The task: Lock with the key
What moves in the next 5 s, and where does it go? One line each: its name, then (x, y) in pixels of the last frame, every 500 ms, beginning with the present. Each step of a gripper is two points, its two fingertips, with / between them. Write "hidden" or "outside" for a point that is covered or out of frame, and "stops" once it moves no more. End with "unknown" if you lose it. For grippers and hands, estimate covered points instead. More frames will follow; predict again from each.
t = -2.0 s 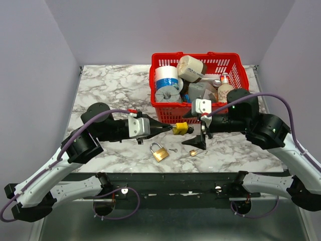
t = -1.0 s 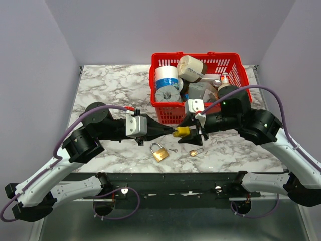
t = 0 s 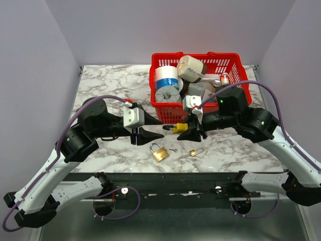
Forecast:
yellow padlock: (177, 128) (177, 128) (177, 127) (178, 128) (179, 129) (180, 130) (180, 131) (173, 115) (169, 93) (164, 90) hidden
robot's left gripper: (163, 124)/(165, 136) (167, 126)/(167, 129) (169, 127)/(169, 127) (170, 128)/(170, 128) (174, 129)/(174, 129) (175, 131)/(175, 131) (177, 132)/(177, 132) (165, 109)/(169, 118) (153, 89)/(161, 93) (156, 90)/(162, 87) (156, 93)/(160, 89)
robot's right gripper: (177, 137)/(177, 130) (176, 137)/(176, 130) (176, 136)/(176, 129) (177, 138)/(176, 130) (178, 139)/(177, 132) (179, 140)/(178, 133) (179, 141)/(179, 134) (171, 125)/(172, 118) (165, 102)/(169, 96) (159, 98)/(163, 92) (152, 99)/(156, 93)

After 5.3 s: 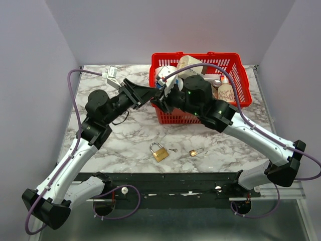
yellow padlock: hidden (154, 97) (154, 99) (155, 100) (155, 100) (156, 99) hidden hidden (146, 95) stops
robot's left gripper: (156, 92)/(159, 89) (153, 94)/(157, 92) (154, 97)/(158, 94) (155, 97)/(159, 95) (156, 97)/(159, 94) (155, 96)/(159, 93) (157, 98)/(161, 95) (155, 99)/(159, 96) (147, 92)/(150, 90) stops
robot's right gripper: (150, 100)/(154, 94) (152, 102)/(158, 92) (154, 108)/(160, 95) (153, 107)/(157, 98) (151, 105)/(155, 97) (151, 104)/(155, 97) (151, 103)/(154, 97) (149, 107)/(156, 95) (156, 108)/(162, 95) (151, 104)/(154, 99) (150, 100)/(151, 98)

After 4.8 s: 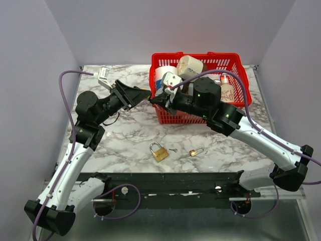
yellow padlock: (145, 94) (145, 94) (142, 91) (130, 86) (110, 80) (107, 84) (109, 86) (110, 89) (112, 91) (116, 83) (136, 94)
silver keys on a ring: (153, 103) (153, 103) (155, 106) (153, 116) (142, 136) (137, 152) (138, 155) stops
robot's left gripper: (147, 93)/(150, 91) (147, 93)/(150, 91) (145, 92)/(148, 89) (136, 83)/(138, 79) (109, 79)/(112, 73) (107, 83)/(110, 77) (109, 85)/(111, 79) (110, 89)/(113, 83) (113, 90)/(116, 85) (118, 78)/(118, 76) (140, 90)/(143, 99)
robot's right gripper: (151, 100)/(151, 100) (150, 98)/(150, 98) (151, 97)/(151, 97) (155, 104)/(155, 104) (140, 132)/(140, 132) (135, 151)/(135, 151) (134, 155)/(134, 155) (135, 155)/(137, 152) (124, 145)/(128, 131) (145, 108)/(148, 98) (147, 115)/(147, 114)

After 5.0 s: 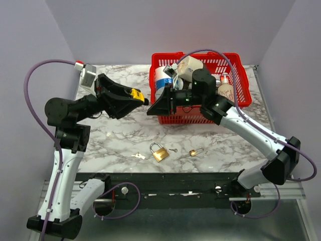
yellow padlock: (135, 94) (142, 95) (143, 99) (144, 102) hidden (149, 108) (151, 107) (151, 107) (151, 106) hidden (123, 145)
robot's left gripper: (140, 90)/(143, 98) (146, 96)/(150, 103) (144, 99)/(149, 102) (143, 100)/(150, 102) (145, 101)/(151, 103) (147, 104)/(154, 106) (150, 105)/(157, 108) (151, 107)/(159, 110) (151, 106)/(158, 108) (133, 94)/(140, 94) (123, 144)/(131, 142)
robot's right gripper: (147, 114)/(147, 112) (146, 116)/(146, 117) (145, 115)/(145, 115) (146, 114)/(146, 114) (145, 114)/(145, 114) (146, 114)/(146, 114) (147, 115)/(147, 115) (147, 115)/(147, 115) (148, 116)/(148, 116) (149, 114)/(149, 114) (153, 113)/(154, 113)

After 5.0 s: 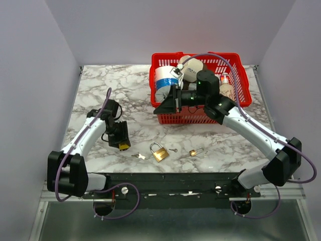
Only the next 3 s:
yellow padlock: (123, 145) (122, 151) stops
robot's left gripper: (122, 147)/(130, 145) (121, 154)/(129, 152) (121, 158)/(129, 156) (117, 156)/(133, 152) (115, 124)/(131, 121) (107, 83)/(125, 84) (102, 86)/(121, 89)
robot's right gripper: (154, 112)/(154, 112) (157, 111)/(158, 110) (158, 112)/(158, 111) (159, 109)/(159, 108) (168, 97)/(169, 94) (212, 88)/(224, 85) (226, 101)/(243, 99)

